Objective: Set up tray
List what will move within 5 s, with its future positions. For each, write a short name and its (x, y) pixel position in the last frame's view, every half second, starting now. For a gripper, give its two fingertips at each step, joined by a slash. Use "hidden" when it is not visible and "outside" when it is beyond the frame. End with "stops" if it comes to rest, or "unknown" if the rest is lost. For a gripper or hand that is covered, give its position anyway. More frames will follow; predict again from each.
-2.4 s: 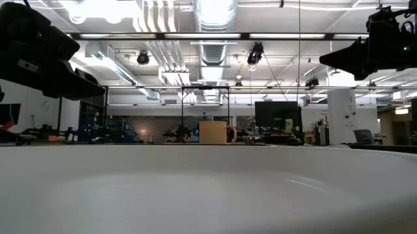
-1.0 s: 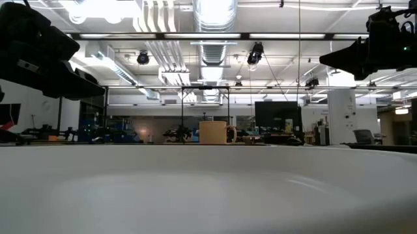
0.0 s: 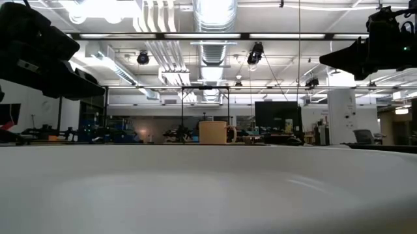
robot's right gripper: (319, 60)/(319, 61) (319, 60)/(319, 61) (319, 60)/(319, 61) (319, 60)/(319, 61) (319, 60)/(319, 61) (319, 56)/(319, 57) (320, 44)/(320, 45) (334, 9)/(334, 10) outside outside (253, 42)/(253, 43)

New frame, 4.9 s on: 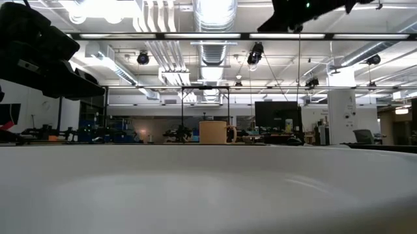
robot's right gripper: (256, 33)/(256, 33) (244, 78)/(244, 78) (231, 90)/(231, 90) (233, 94)/(234, 94) (233, 96)/(237, 97) (234, 98)/(240, 100) (227, 115)/(232, 116) (223, 133)/(228, 132) (226, 133)/(230, 132) (229, 134)/(230, 133) (226, 132)/(226, 132)

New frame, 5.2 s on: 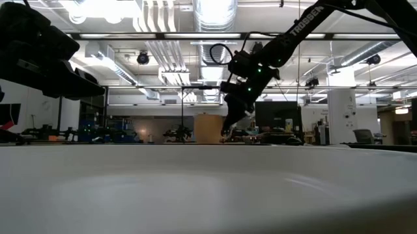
tan mug: (210, 129) (197, 115) (177, 110) (156, 108) (138, 117) (133, 116) (135, 123) (135, 129) (132, 131) stops
robot's right gripper: (224, 127)/(224, 127) (211, 114)/(211, 114) (198, 102)/(199, 102) (172, 109)/(173, 110) (155, 116)/(156, 116) (150, 118)/(151, 118) (149, 118)/(150, 118) (145, 119)/(147, 119) (143, 119)/(148, 120) (137, 113)/(143, 115) (149, 113)/(154, 114)

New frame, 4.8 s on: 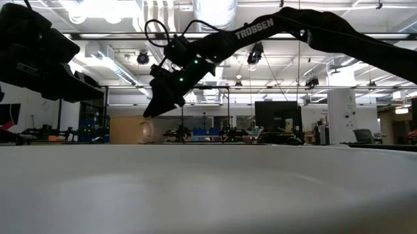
robot's right gripper: (145, 114)/(151, 115) (151, 106)/(156, 108) (140, 85)/(143, 91) (150, 80)/(150, 89) (148, 53)/(143, 67) (178, 26)/(168, 45) (263, 71)/(255, 74) (322, 111)/(309, 109) (358, 144)/(344, 134) (361, 159)/(348, 146) (352, 162)/(344, 150)

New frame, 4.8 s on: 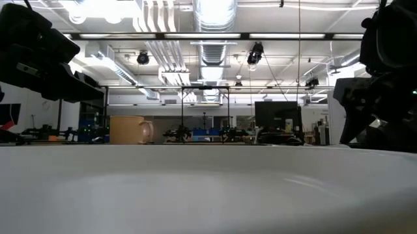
gray cloth: (336, 149) (336, 149) (322, 144) (310, 138) (293, 131) (254, 127) (235, 132) (233, 135) (235, 137) (237, 138) (242, 139)
robot's right gripper: (356, 163)/(345, 149) (351, 162)/(350, 160) (327, 134)/(327, 134) (319, 122)/(319, 122) (286, 100)/(286, 100) (246, 105)/(246, 105) (224, 111)/(224, 111) (234, 121)/(234, 121) (236, 124)/(236, 124) (242, 127)/(242, 127) (250, 130)/(250, 130)

